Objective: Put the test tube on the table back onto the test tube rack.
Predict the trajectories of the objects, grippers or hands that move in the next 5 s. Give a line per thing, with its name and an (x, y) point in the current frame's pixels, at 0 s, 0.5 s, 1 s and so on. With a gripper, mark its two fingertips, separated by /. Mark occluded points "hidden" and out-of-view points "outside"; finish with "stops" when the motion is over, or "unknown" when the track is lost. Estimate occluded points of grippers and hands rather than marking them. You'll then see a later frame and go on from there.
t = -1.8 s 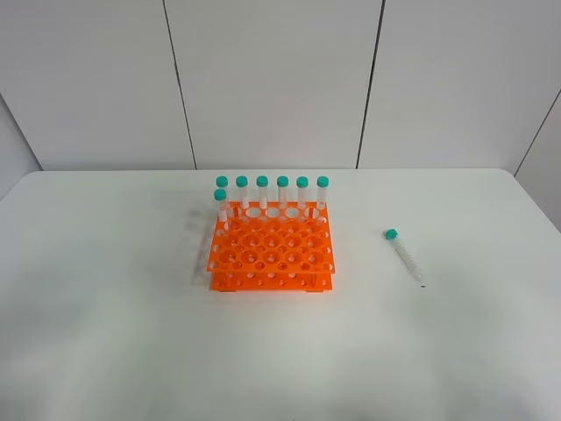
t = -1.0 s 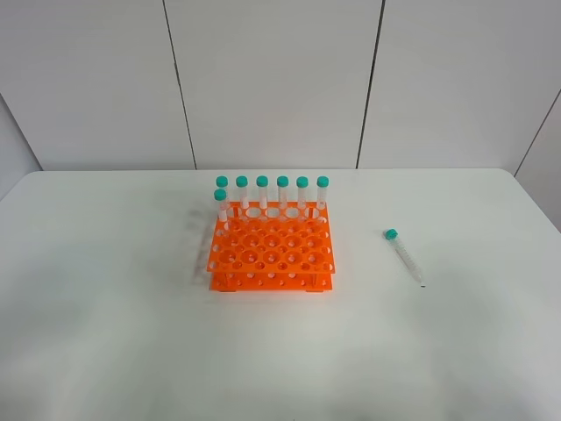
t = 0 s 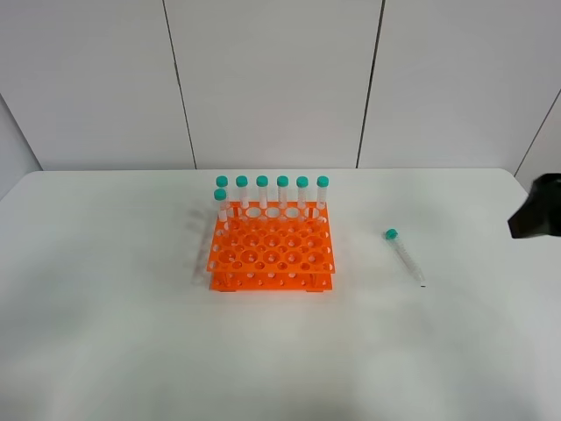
clear test tube with green cap: (406, 256) (406, 256) (406, 256) (406, 256) (406, 256) (406, 256) (406, 249) (427, 211) (404, 199) (328, 225) (294, 236)
right gripper: (514, 237)/(559, 230) (426, 213)/(485, 201) (408, 242)/(460, 231) (392, 265)/(440, 254) (387, 270)/(432, 260) (397, 272)/(425, 266) (410, 265)/(419, 261) (433, 234)/(441, 228) (413, 228)/(421, 220) (338, 255)/(347, 246) (302, 263)/(311, 254)

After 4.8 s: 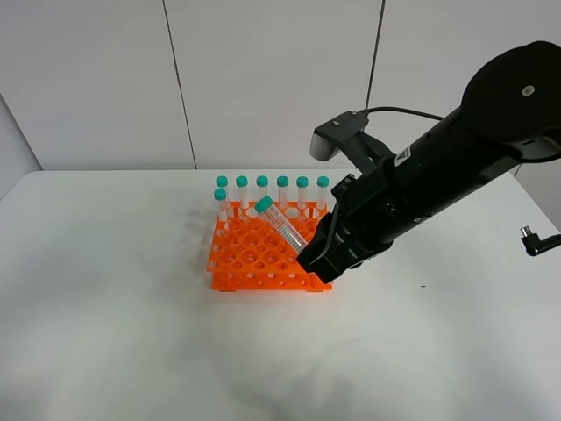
clear test tube with green cap: (295, 239) (293, 232) (291, 225) (289, 221) (289, 220) (287, 224) stops
left gripper: outside outside (231, 149)/(206, 177) (251, 155)/(226, 182) (278, 162)/(252, 189) (286, 165)/(259, 191) (286, 168)/(261, 191) (280, 173)/(266, 186) (276, 176)/(270, 182) stops
right gripper: (303, 267)/(312, 257) (300, 258)/(309, 249) (297, 250)/(305, 241) (295, 246)/(303, 237) (294, 244)/(302, 235) (291, 248)/(299, 238) (286, 248)/(295, 239) (286, 248)/(294, 239) (285, 248)/(294, 239) (287, 243)/(330, 242) (375, 210)/(435, 198)

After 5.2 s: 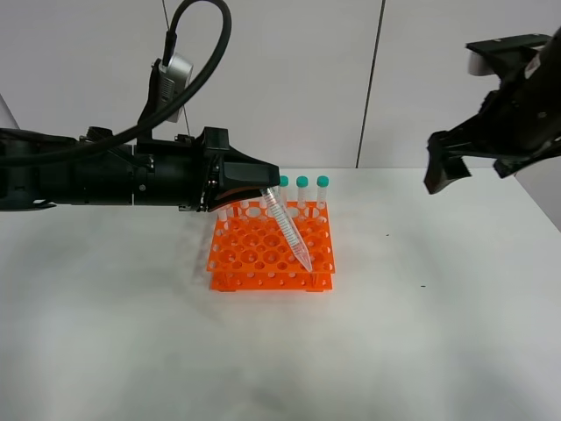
clear test tube with green cap: (285, 225) (285, 225) (285, 225) (286, 225) (286, 221) (249, 185) (198, 160) (214, 183) (245, 202) stops
left gripper: (279, 176)/(272, 182) (279, 176)/(272, 182) (279, 176)/(272, 182) (279, 176)/(272, 182) (279, 171)/(272, 176) (243, 135)/(237, 140) (194, 130)/(197, 122) (222, 168)/(223, 153) (266, 188)/(259, 175) (273, 188)/(264, 178) (269, 190)/(260, 180)
right gripper: (430, 192)/(501, 175) (488, 240)/(543, 227) (537, 323)/(559, 314) outside outside outside outside outside outside outside outside

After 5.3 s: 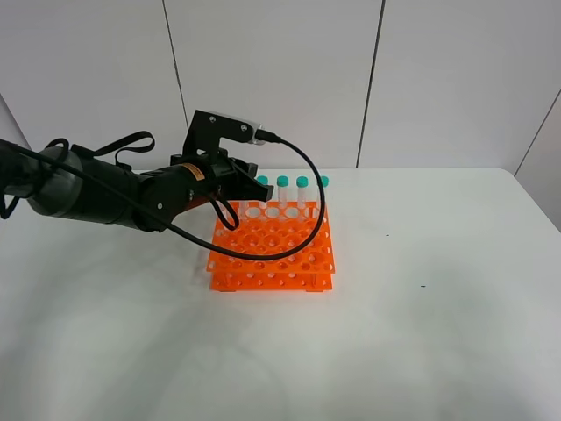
clear test tube with green cap: (245, 205) (240, 204) (240, 203) (240, 197) (240, 199) (240, 203) (242, 207) (243, 210) (244, 214) (245, 217) (245, 219)
left gripper: (269, 193)/(260, 182) (263, 190)/(254, 180) (263, 188)/(254, 178) (263, 181)/(254, 172) (263, 182)/(254, 173) (264, 188)/(255, 179) (265, 193)/(256, 184) (265, 197)/(257, 188) (266, 201)/(257, 192) (266, 205)/(257, 195) (266, 209)/(257, 199)

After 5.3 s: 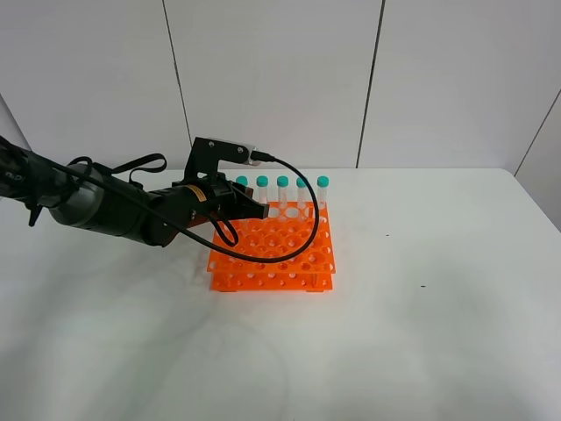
left gripper: (266, 211)/(257, 201) (266, 212)/(257, 202) (266, 212)/(258, 202) (267, 212)/(259, 202) (268, 212)/(260, 202) (269, 212)/(260, 201) (269, 211)/(261, 201) (270, 210)/(261, 200) (270, 209)/(261, 195) (268, 195)/(261, 181) (256, 159)/(249, 140)

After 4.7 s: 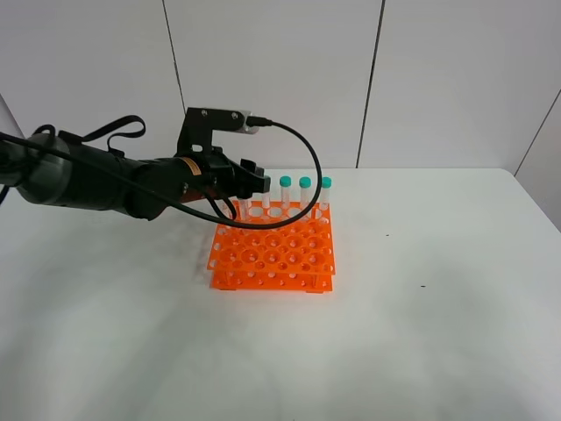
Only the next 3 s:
left gripper: (267, 185)/(261, 172) (237, 167)/(219, 150) (169, 205)/(118, 199) (70, 236)/(13, 239) (6, 338)/(0, 338) outside outside

